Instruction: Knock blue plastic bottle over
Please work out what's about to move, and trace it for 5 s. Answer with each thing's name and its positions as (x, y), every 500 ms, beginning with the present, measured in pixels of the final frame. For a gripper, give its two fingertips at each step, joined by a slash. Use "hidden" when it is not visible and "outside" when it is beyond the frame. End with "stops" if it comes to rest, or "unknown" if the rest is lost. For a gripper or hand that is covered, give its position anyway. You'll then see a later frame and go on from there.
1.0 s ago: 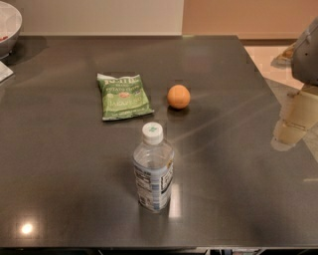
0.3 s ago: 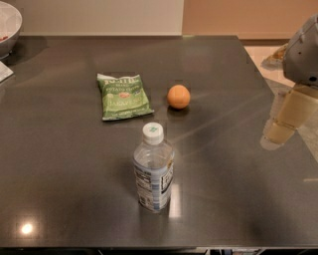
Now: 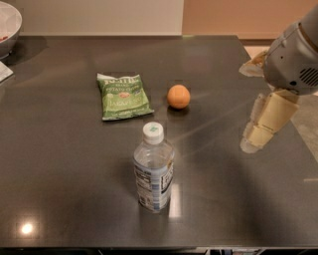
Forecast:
clear plastic bottle with blue label: (154, 170) (154, 170) (154, 170) (154, 170) (154, 170) (155, 167) (156, 158) (160, 147) (169, 130) (172, 128) (171, 132)
robot gripper: (246, 149)/(240, 71) (223, 164)/(214, 83) (205, 185)/(192, 98) (186, 193)/(176, 107) (167, 200)/(160, 116) (153, 198)/(150, 122) (150, 179)/(150, 124) (151, 161)/(153, 120) (161, 144)/(159, 106) (166, 142)/(157, 104) (166, 145)/(154, 109)

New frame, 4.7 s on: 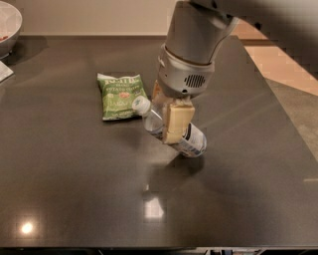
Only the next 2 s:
clear plastic bottle with blue label: (172, 129) (170, 133) (169, 135) (165, 139) (156, 149)
robot gripper: (167, 143)/(156, 106) (166, 147)/(153, 111) (162, 152)/(150, 118) (164, 161)/(145, 122) (179, 175)/(140, 121)

